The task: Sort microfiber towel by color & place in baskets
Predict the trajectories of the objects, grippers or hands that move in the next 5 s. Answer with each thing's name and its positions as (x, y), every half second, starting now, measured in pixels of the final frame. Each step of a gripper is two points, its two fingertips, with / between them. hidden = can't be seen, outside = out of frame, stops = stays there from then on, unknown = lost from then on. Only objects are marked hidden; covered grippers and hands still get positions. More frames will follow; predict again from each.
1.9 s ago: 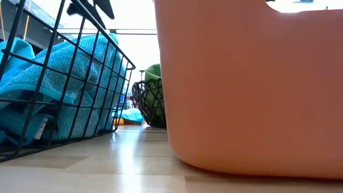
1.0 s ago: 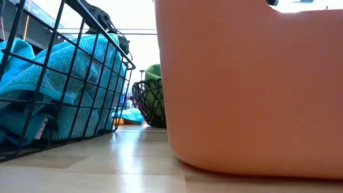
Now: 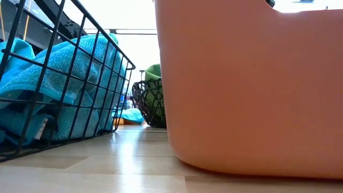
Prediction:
blue microfiber towel: (129, 115) (124, 112) (120, 109) (117, 110) (115, 113) (114, 114) (114, 114) (114, 114) (114, 114) (108, 63) (115, 28)
bright orange microfiber towel: (123, 121) (124, 119) (125, 117) hidden hidden hidden hidden hidden hidden hidden (116, 116)
robot's left gripper: (84, 114)/(96, 113) (88, 115)/(92, 114) (97, 87)/(97, 87) (99, 46)/(99, 46) (96, 53)/(98, 52) (92, 77)/(97, 76) (75, 93)/(85, 91) (80, 103)/(91, 98) (94, 102)/(97, 101) (102, 19)/(102, 19) outside
robot's right gripper: (226, 26)/(239, 32) (226, 26)/(239, 32) (226, 27)/(239, 32) (225, 26)/(238, 32) (224, 25)/(237, 31) (225, 26)/(237, 31) (225, 27)/(238, 32) (226, 31)/(238, 36) (225, 30)/(238, 35) (224, 30)/(236, 35) (210, 17)/(222, 27)

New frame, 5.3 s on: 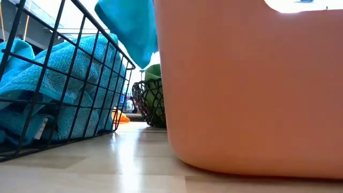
blue microfiber towel: (131, 23) (83, 12) (38, 37) (22, 61) (13, 96) (19, 85) stops
robot's left gripper: outside outside outside outside (3, 138)/(2, 138) outside outside outside (126, 3)/outside outside outside
robot's right gripper: (212, 19)/(223, 28) (214, 24)/(221, 32) (217, 34)/(224, 44) (212, 27)/(222, 39) (210, 25)/(220, 38) (210, 26)/(220, 38) (212, 26)/(220, 38) (279, 50)/(288, 58) (272, 105)/(295, 106) (273, 130)/(298, 133) (277, 113)/(277, 113)

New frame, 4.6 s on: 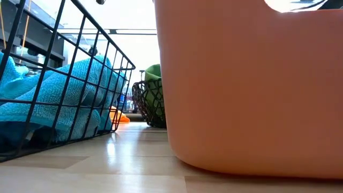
light orange microfiber towel: hidden hidden hidden hidden (271, 11) (299, 16) (301, 19) stops
robot's right gripper: (279, 133)/(299, 135) (266, 96)/(266, 96) outside outside (255, 0)/(255, 0) (249, 39)/(250, 52) outside/(293, 3) outside outside outside (288, 16)/(288, 17)

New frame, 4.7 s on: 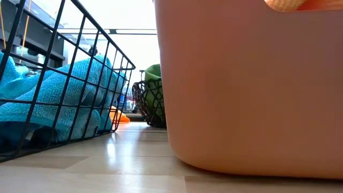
bright orange microfiber towel: (116, 116) (116, 116) (116, 116) (116, 116) (116, 116) (116, 116) (116, 116) (116, 116) (116, 116) (116, 114) (114, 85)
light orange microfiber towel: (301, 19) (301, 19) (301, 19) (301, 20) (301, 25) stops
robot's left gripper: outside outside outside outside outside outside (115, 34)/(121, 25) (94, 83)/(104, 81) (91, 105)/(100, 106) (95, 116)/(97, 117) (112, 59)/(112, 59)
robot's right gripper: outside outside (258, 13)/(258, 13) (236, 17)/(236, 17) (244, 26)/(244, 58) (220, 13)/(229, 44) (248, 62)/(258, 60) (252, 85)/(261, 96) (256, 87)/(265, 105) (252, 81)/(263, 102) (229, 59)/(241, 85)

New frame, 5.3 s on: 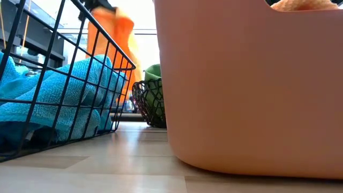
bright orange microfiber towel: (113, 56) (147, 23) hidden hidden hidden hidden hidden hidden hidden hidden hidden
light orange microfiber towel: (301, 26) (301, 26) (301, 26) (301, 26) (301, 26) (301, 26) (292, 30) (269, 40) (257, 45) stops
orange plastic basket: (260, 85) (260, 85) (260, 85) (260, 85) (260, 85) (260, 85) (257, 84) (250, 83) (246, 83) stops
robot's left gripper: (117, 17)/(117, 17) outside outside outside outside (172, 22)/(172, 22) (231, 5)/(231, 5) (220, 84)/(220, 84) (215, 92)/(215, 91) (202, 62)/(201, 48) outside
robot's right gripper: (216, 53)/(228, 77) (218, 44)/(228, 69) (233, 28)/(239, 53) (239, 39)/(247, 62) (240, 41)/(248, 63) (240, 45)/(248, 65) (239, 46)/(249, 65) stops

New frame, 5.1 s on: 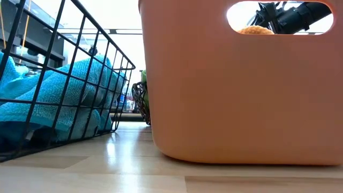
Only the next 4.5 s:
robot's left gripper: outside (114, 8)/outside (96, 22)/(96, 22) (93, 36)/(93, 36) (92, 35)/(92, 35) (93, 38)/(93, 38) stops
robot's right gripper: (238, 47)/(249, 65) (238, 46)/(248, 64) (240, 46)/(246, 60) (257, 51)/(258, 51) (291, 17)/(291, 17) (279, 15)/(279, 15) (270, 49)/(270, 49) (269, 61)/(269, 61) stops

